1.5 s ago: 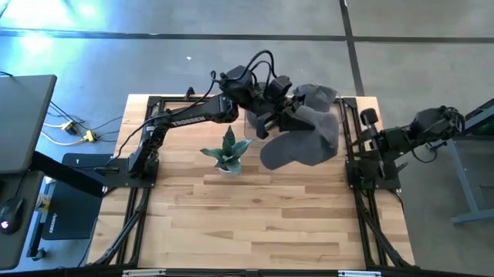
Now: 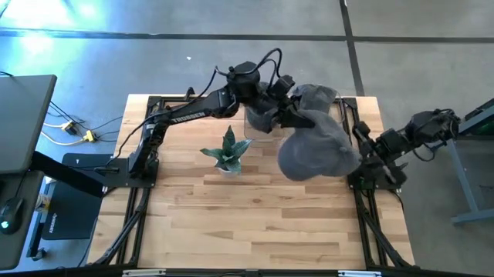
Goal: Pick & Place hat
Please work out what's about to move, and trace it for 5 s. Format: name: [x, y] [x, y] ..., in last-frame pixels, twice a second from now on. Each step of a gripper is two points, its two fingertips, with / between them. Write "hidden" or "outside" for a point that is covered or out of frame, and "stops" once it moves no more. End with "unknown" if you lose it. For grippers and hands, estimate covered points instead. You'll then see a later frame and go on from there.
grey baseball cap: [317, 148] [326, 161] [334, 174] [337, 186] [334, 186] [334, 186] [328, 197] [326, 201] [337, 202] [322, 167] [323, 185]
robot's left gripper: [315, 123]/[315, 123] [314, 135]/[312, 136] [322, 114]/[314, 120] [330, 145]/[321, 149] [311, 169]/[294, 171] [316, 166]/[302, 167] [322, 181]/[311, 184] [298, 181]/[278, 183] [307, 170]/[293, 171] [320, 182]/[312, 185] [306, 161]/[302, 162]
robot's right gripper: [349, 170]/[349, 169] [369, 181]/[368, 181] [367, 178]/[367, 178] [363, 181]/[362, 181] [359, 176]/[359, 176] [348, 183]/[348, 183] [340, 180]/[340, 180] [363, 188]/[362, 188] [360, 191]/[359, 191] [356, 154]/[355, 154] [365, 183]/[364, 183]

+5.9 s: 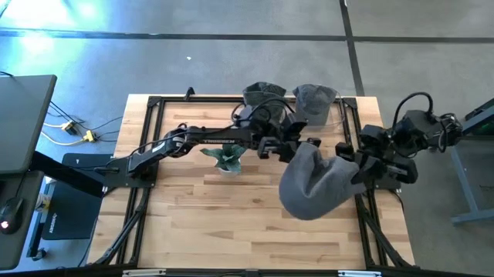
grey baseball cap: [318, 183] [318, 177] [318, 171] [318, 168] [317, 169] [317, 169] [317, 161] [317, 152] [317, 143] [319, 142] [326, 149]
robot's left gripper: [313, 169]/[311, 169] [310, 175]/[294, 173] [316, 159]/[298, 160] [314, 151]/[302, 152] [312, 161]/[292, 156] [322, 167]/[308, 163] [309, 156]/[307, 156] [305, 138]/[305, 138] [309, 118]/[309, 118] [315, 121]/[315, 121] [314, 126]/[314, 126]
robot's right gripper: [350, 182]/[350, 181] [348, 181]/[347, 181] [346, 180]/[346, 179] [342, 175]/[341, 174] [342, 176]/[341, 175] [340, 174]/[339, 173] [348, 176]/[347, 176] [355, 175]/[347, 168] [356, 150]/[351, 136] [359, 143]/[354, 123] [333, 145]/[332, 141]

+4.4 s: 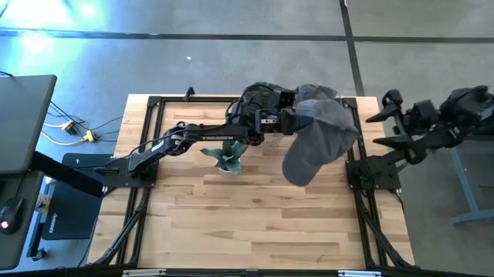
grey baseball cap: [318, 140] [325, 147] [331, 155] [335, 167] [339, 181] [336, 185] [327, 183] [321, 181] [316, 180] [313, 185] [311, 189]
robot's left gripper: [313, 120]/[313, 120] [314, 125]/[314, 125] [315, 129]/[315, 129] [317, 129]/[306, 134] [318, 102]/[317, 107] [328, 124]/[322, 141] [333, 159]/[322, 173] [317, 174]/[314, 175] [313, 162]/[313, 162] [314, 164]/[314, 165] [312, 175]/[312, 176]
robot's right gripper: [371, 142]/[364, 124] [332, 147]/[331, 136] [365, 166]/[365, 166] [366, 170]/[366, 170] [357, 169]/[357, 169] [352, 167]/[351, 167] [338, 159]/[338, 159] [341, 160]/[341, 160] [351, 179]/[345, 173] [356, 197]/[339, 185] [355, 199]/[342, 191]

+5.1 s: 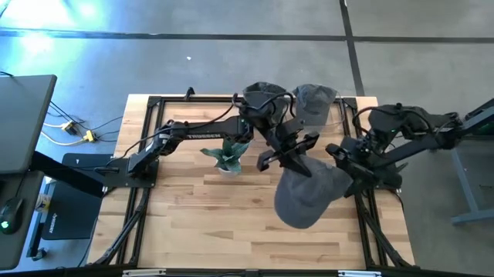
grey baseball cap: [310, 190] [317, 189] [315, 191] [316, 189] [314, 189] [308, 193] [302, 197] [302, 190] [305, 192] [310, 190] [311, 187]
robot's left gripper: [312, 176]/[312, 176] [312, 181]/[312, 181] [313, 183]/[308, 186] [301, 191]/[300, 191] [303, 181]/[303, 181] [299, 187]/[299, 187] [300, 186]/[300, 186] [304, 174]/[304, 174] [301, 178]/[301, 178] [306, 181]/[305, 181] [312, 182]/[305, 185]
robot's right gripper: [347, 197]/[335, 190] [343, 193]/[341, 192] [332, 187]/[332, 187] [340, 184]/[340, 184] [340, 190]/[334, 186] [347, 199]/[334, 194] [350, 201]/[338, 195] [339, 195]/[328, 185] [340, 191]/[329, 182] [339, 188]/[338, 188] [335, 185]/[334, 185]

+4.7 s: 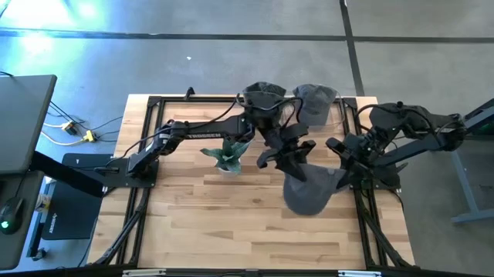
grey baseball cap: [312, 188] [310, 186] [309, 184] [308, 181] [314, 170] [319, 158] [319, 136] [314, 113] [310, 105] stops
robot's left gripper: [310, 180]/[306, 181] [311, 182]/[307, 184] [309, 181]/[309, 181] [315, 178]/[314, 178] [317, 175]/[316, 176] [313, 147]/[310, 150] [301, 134]/[300, 136] [281, 123]/[281, 124] [266, 106]/[266, 106] stops
robot's right gripper: [337, 187]/[337, 187] [335, 185]/[334, 185] [335, 185]/[331, 182] [326, 182]/[319, 172] [322, 177]/[321, 176] [329, 172]/[329, 171] [328, 131]/[327, 130] [323, 101]/[323, 100] [316, 92]/[316, 91] [319, 88]/[319, 87] [319, 99]/[319, 98]

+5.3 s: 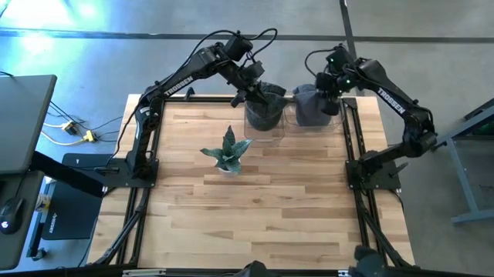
robot's left gripper: [269, 104]/[269, 104] [268, 105]/[268, 105] [267, 106]/[267, 106] [269, 109]/[269, 109] [270, 111]/[270, 111] [271, 115]/[271, 115] [272, 118]/[272, 118] [273, 119]/[273, 119] [273, 119]/[273, 119] [276, 117]/[276, 117] [278, 115]/[278, 115]
robot's right gripper: [319, 98]/[319, 97] [319, 96]/[320, 96] [316, 95]/[316, 94] [320, 95]/[320, 93] [318, 95]/[322, 89] [314, 97]/[314, 96] [319, 108]/[319, 107] [319, 101]/[321, 98] [320, 87]/[326, 81] [325, 105]/[328, 103] [326, 100]/[327, 99]

